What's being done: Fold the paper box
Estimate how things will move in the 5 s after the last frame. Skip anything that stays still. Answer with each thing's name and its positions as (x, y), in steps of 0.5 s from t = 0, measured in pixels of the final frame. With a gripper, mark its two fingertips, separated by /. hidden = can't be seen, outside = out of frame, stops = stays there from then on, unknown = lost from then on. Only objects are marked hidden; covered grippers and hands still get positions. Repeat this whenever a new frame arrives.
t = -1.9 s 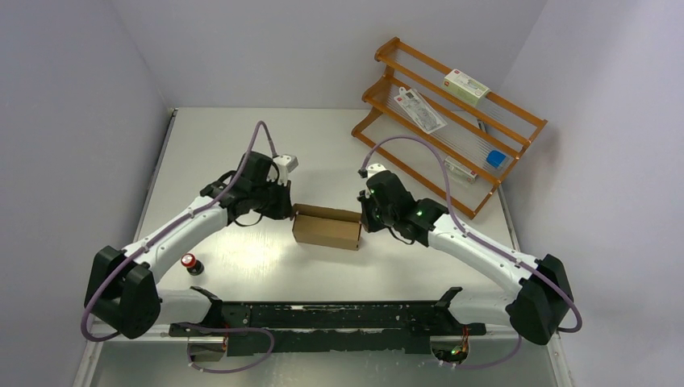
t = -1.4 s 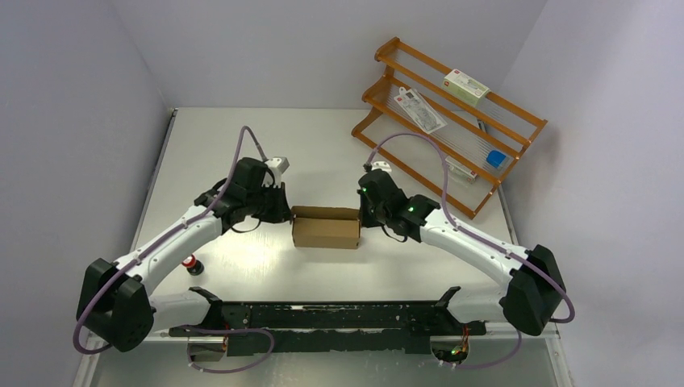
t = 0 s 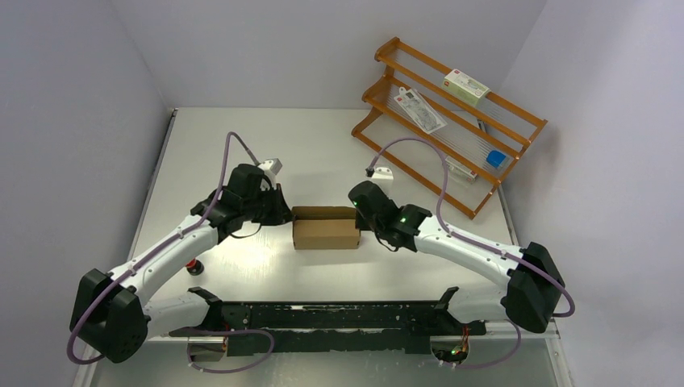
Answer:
brown cardboard box: (326, 228) (326, 232) (326, 236) (325, 239) (325, 240) (326, 241) (327, 240) (328, 239) (328, 239) (326, 244) (323, 253)
robot's left gripper: (294, 218)/(295, 218) (296, 225)/(296, 225) (291, 228)/(292, 228) (290, 231)/(291, 231) (292, 234)/(293, 234) (291, 238)/(292, 238) (276, 239)/(291, 238) (275, 236)/(294, 233) (282, 221)/(300, 218) (288, 233)/(297, 232) (280, 233)/(295, 230)
robot's right gripper: (359, 215)/(359, 215) (359, 220)/(360, 220) (359, 222)/(359, 222) (359, 225)/(359, 225) (358, 224)/(358, 224) (359, 228)/(359, 228) (360, 232)/(370, 232) (358, 219)/(372, 219) (360, 217)/(370, 218) (359, 224)/(364, 225) (362, 234)/(368, 234)

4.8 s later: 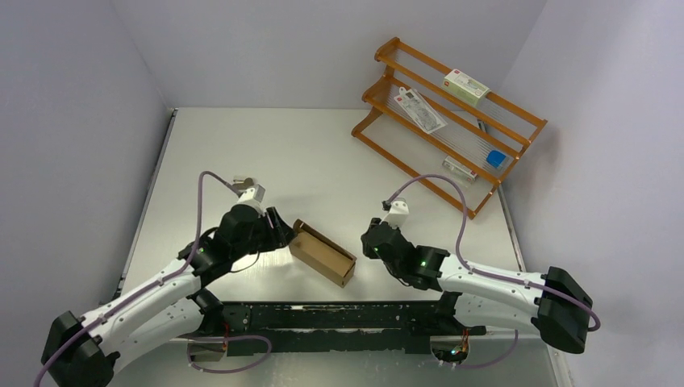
brown cardboard box: (323, 253) (323, 253) (323, 253) (323, 253) (324, 252) (325, 252) (325, 252) (322, 251) (312, 242) stops
robot's left gripper: (284, 235)/(297, 232) (277, 246)/(292, 242) (284, 249)/(295, 245) (292, 248)/(299, 244) (295, 247)/(302, 244) (290, 244)/(299, 240) (282, 230)/(301, 222) (286, 232)/(297, 228) (279, 225)/(283, 222) stops
robot's right gripper: (363, 236)/(367, 236) (340, 218)/(351, 216) (311, 218)/(323, 215) (307, 224)/(313, 222) (302, 234)/(307, 231) (306, 233)/(315, 228) (328, 243)/(342, 239) (324, 243)/(338, 240) (311, 235)/(324, 231) (323, 235)/(347, 231) (330, 252)/(347, 250)

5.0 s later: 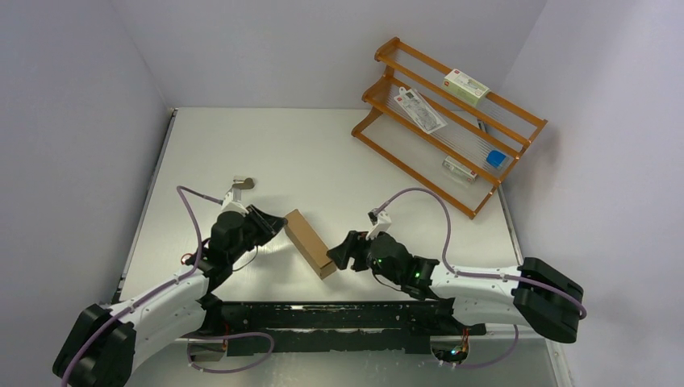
brown cardboard box: (311, 244) (310, 245) (308, 245) (307, 242) (308, 238) (308, 238) (309, 238) (315, 222) (328, 220) (328, 227) (328, 229)
robot's left gripper: (283, 222)/(286, 220) (284, 222)/(286, 220) (284, 221)/(286, 219) (285, 217)/(287, 216) (274, 213)/(287, 207) (232, 189)/(262, 185) (205, 197)/(240, 194) (192, 197)/(228, 192) (176, 201)/(211, 191) stops
robot's right gripper: (329, 252)/(346, 250) (325, 258)/(343, 254) (319, 264)/(331, 261) (318, 261)/(327, 258) (318, 248)/(341, 236) (300, 243)/(327, 227) (295, 241)/(314, 227) (305, 226)/(315, 212) (325, 224)/(328, 209) (327, 250)/(328, 225) (317, 250)/(329, 221)

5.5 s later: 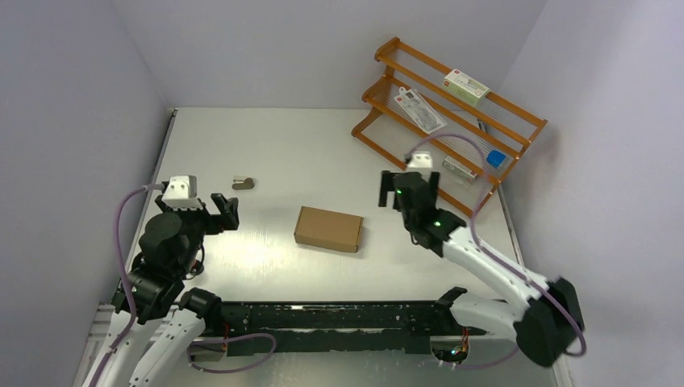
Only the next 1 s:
robot's left gripper: (202, 198)/(236, 197) (178, 192)/(214, 191) (179, 205)/(213, 201)
robot's right gripper: (386, 188)/(418, 189) (446, 186)/(478, 201) (456, 198)/(487, 209)

